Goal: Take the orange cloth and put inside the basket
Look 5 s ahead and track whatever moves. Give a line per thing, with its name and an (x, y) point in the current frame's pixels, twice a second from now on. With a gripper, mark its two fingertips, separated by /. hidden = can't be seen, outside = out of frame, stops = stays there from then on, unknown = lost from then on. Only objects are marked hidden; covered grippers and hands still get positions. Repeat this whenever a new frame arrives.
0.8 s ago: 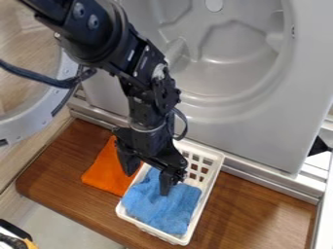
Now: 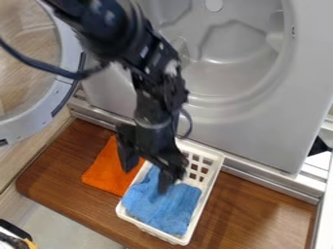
orange cloth: (118, 166) (118, 166) (118, 166) (118, 166) (119, 168) (120, 169) (119, 164) (139, 164) (171, 177) (197, 192) (197, 198)
white plastic basket: (171, 189) (171, 189) (171, 189) (171, 189) (171, 189) (171, 188) (187, 196) (196, 200) stops
blue cloth: (161, 201) (161, 201) (161, 201) (161, 201) (161, 198) (161, 195) (176, 206) (184, 212) stops
black robot gripper: (127, 172)/(162, 193) (94, 158)/(127, 175) (88, 156)/(119, 171) (96, 158)/(127, 173) (106, 162)/(132, 174) (116, 166)/(135, 175) (115, 155)/(128, 162) (137, 152)/(146, 159) (169, 166)/(179, 174) (192, 180)/(205, 190) (187, 183)/(208, 195)

